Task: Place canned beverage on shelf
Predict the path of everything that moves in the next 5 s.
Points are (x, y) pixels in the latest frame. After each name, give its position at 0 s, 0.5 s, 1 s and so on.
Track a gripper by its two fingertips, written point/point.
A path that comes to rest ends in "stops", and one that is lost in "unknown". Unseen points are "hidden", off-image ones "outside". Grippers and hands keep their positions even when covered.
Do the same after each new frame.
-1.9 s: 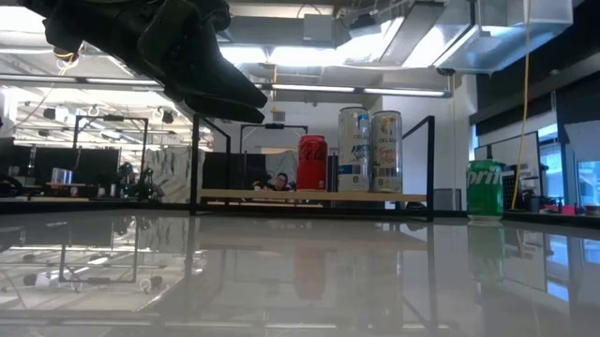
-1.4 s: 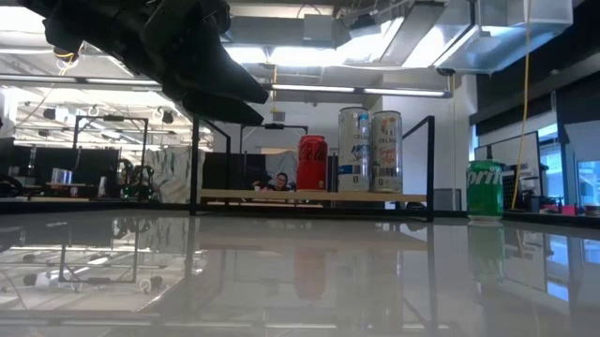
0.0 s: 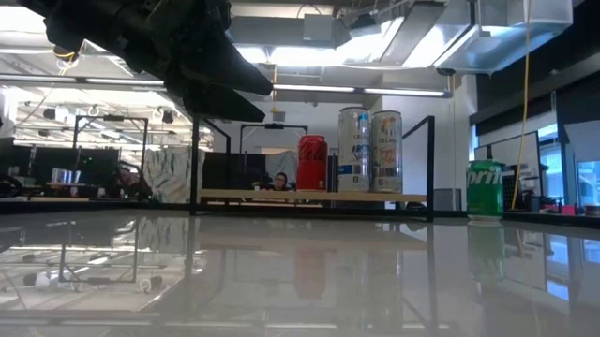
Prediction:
red Coca-Cola can: hidden hidden hidden hidden hidden hidden hidden hidden (532, 137) (487, 140) (412, 145)
robot's left gripper: (266, 118)/(271, 92) (267, 115)/(273, 87) (267, 114)/(272, 86) (268, 113)/(273, 86) (268, 112)/(273, 85) (268, 112)/(273, 84) (268, 112)/(273, 84) (268, 110)/(273, 80) (269, 105)/(263, 62) (271, 136)/(266, 99) (266, 144)/(262, 110)
robot's right gripper: outside outside outside outside outside outside outside outside outside/(576, 118) (388, 144)/(366, 129) (315, 98)/(304, 113)

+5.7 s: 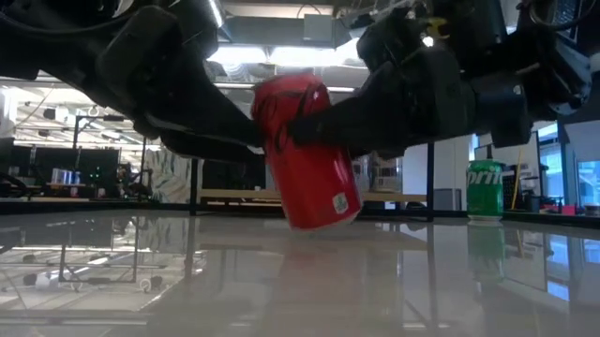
red Coca-Cola can: (307, 152) (300, 154) (310, 160) (308, 160) (311, 160) (315, 159) (318, 159) (319, 159) (312, 157) stops
robot's left gripper: (258, 159)/(264, 140) (256, 163)/(261, 144) (262, 145)/(268, 116) (257, 143)/(258, 113) (257, 170)/(271, 156) (266, 192)/(273, 178) (258, 198)/(258, 184) (268, 183)/(279, 168) (266, 190)/(265, 168) (274, 62)/outside (324, 83)/(335, 34)
robot's right gripper: (289, 129)/(282, 140) (282, 144)/(276, 151) (272, 159)/(269, 174) (330, 152)/(309, 166) (371, 150)/(341, 165) (362, 182)/(349, 175) (384, 201)/(365, 190) (357, 174)/(347, 172) (367, 194)/(361, 182) (515, 163)/(450, 165) outside/(507, 170)

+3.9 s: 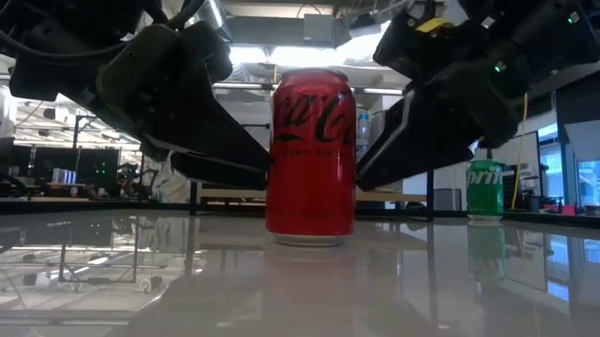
red Coca-Cola can: (312, 157) (311, 157) (311, 157) (309, 157) (307, 155) (305, 153) (300, 154) (298, 154) (300, 156) (303, 156) (326, 136)
robot's left gripper: (267, 187)/(270, 167) (265, 90)/(255, 28) (319, 70)/(327, 12) (325, 115)/(336, 76) (323, 116)/(333, 83) (323, 106)/(330, 81) (318, 100)/(322, 73) (317, 101)/(322, 70) (316, 119)/(322, 84) (317, 139)/(324, 112) (338, 114)/(349, 91)
robot's right gripper: (358, 185)/(353, 175) (478, 163)/(429, 166) outside/(511, 167) outside/(495, 173) (598, 181)/(494, 173) stops

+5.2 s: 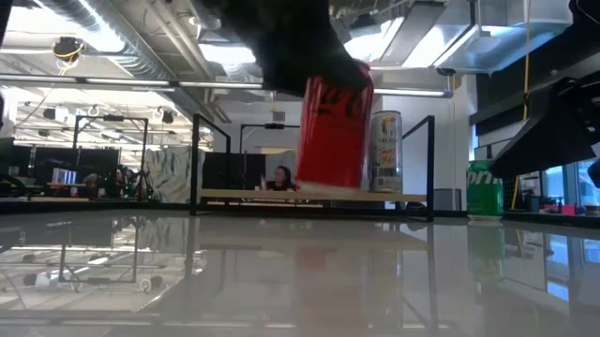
red Coca-Cola can: (335, 128) (327, 134) (320, 139) (312, 145) (313, 156) stops
robot's left gripper: (346, 103)/(361, 85) (336, 109)/(349, 102) (318, 127)/(328, 122) (319, 131)/(324, 122) (319, 144)/(324, 136) (319, 146)/(324, 137) (319, 146)/(325, 136) (331, 123)/(339, 109) (319, 51)/(329, 32) outside outside
robot's right gripper: (593, 177)/(493, 171) (565, 185)/(485, 167) (510, 194)/(473, 165) (456, 215)/(446, 182) (451, 216)/(442, 183) (453, 219)/(443, 185) (453, 219)/(443, 185) (454, 220)/(443, 186) (454, 219)/(443, 186) (454, 220)/(442, 184) (464, 218)/(436, 190)

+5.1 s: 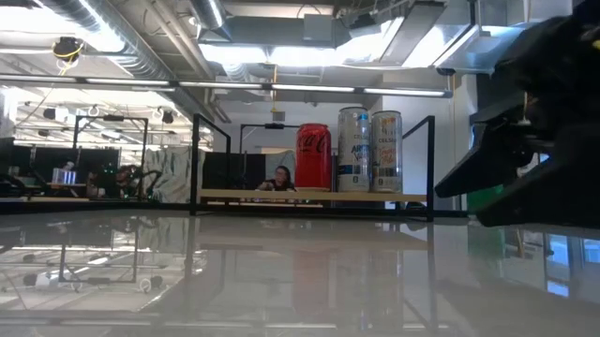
red Coca-Cola can: (313, 157) (313, 157) (313, 157) (313, 157) (313, 157) (313, 157) (313, 157) (262, 102) (197, 32) (199, 32) (246, 78)
robot's left gripper: outside outside outside outside outside outside outside outside outside (225, 24)/(225, 5) (243, 69)/(246, 61)
robot's right gripper: (474, 218)/(436, 193) (462, 172)/(420, 161) (450, 147)/(409, 136) (428, 150)/(392, 142) (430, 149)/(393, 142) (429, 148)/(392, 140) (428, 147)/(391, 139) (422, 131)/(387, 124) (497, 183)/(425, 185) (532, 182)/(450, 179) (464, 219)/(428, 197)

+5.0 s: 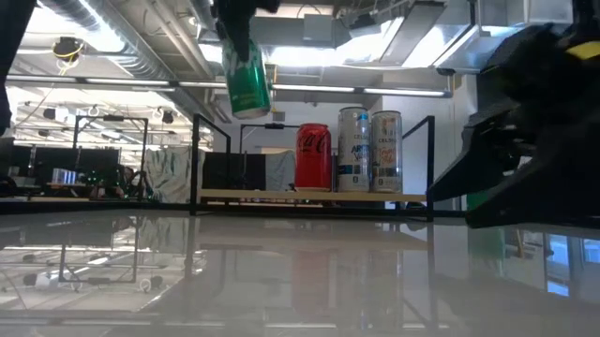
red Coca-Cola can: (246, 78) (254, 116) (261, 150) (269, 161) stops
robot's left gripper: (243, 69)/(246, 61) (251, 105)/(255, 101) (263, 142)/(266, 140) (267, 151)/(269, 150) (270, 152)/(272, 151) (270, 151)/(271, 151) (272, 125)/(274, 124) (278, 85)/(286, 71) (276, 112)/(279, 100) (262, 135)/(256, 135) (257, 143)/(252, 140)
robot's right gripper: (464, 219)/(428, 197) (419, 235)/(408, 209) (413, 235)/(405, 207) (413, 235)/(405, 207) (413, 236)/(405, 207) (414, 236)/(405, 208) (414, 236)/(405, 207) (416, 239)/(406, 210) (423, 198)/(417, 170) (444, 85)/(460, 69) (458, 109)/(481, 96)

